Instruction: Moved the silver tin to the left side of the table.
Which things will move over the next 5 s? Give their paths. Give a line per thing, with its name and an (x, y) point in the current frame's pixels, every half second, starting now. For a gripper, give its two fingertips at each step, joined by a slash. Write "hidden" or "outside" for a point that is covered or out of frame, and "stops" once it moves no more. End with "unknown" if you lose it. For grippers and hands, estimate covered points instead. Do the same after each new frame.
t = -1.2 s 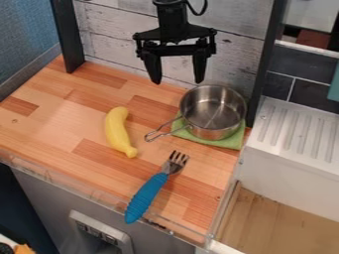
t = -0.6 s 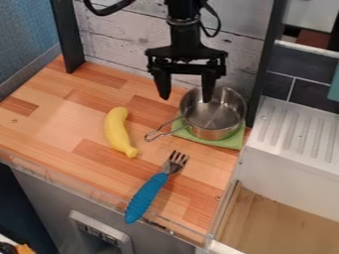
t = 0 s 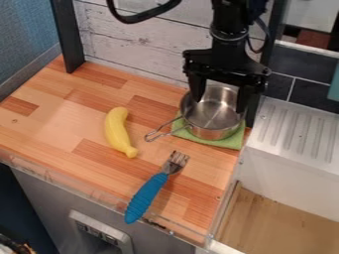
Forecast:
silver pan with wire handle: (212, 113) (212, 113) (212, 114) (213, 117) (210, 121) (187, 109) (141, 95) (90, 100) (50, 113) (33, 121) (32, 124)
black robot gripper: (197, 101)/(239, 113) (208, 113)/(249, 129) (219, 127)/(252, 140) (231, 132)/(250, 143) (235, 134)/(244, 139) (214, 118)/(222, 122) (170, 99)/(178, 101) (118, 100)/(127, 101) (79, 110)/(87, 111) (60, 118)/(73, 116) (52, 119)/(79, 115)

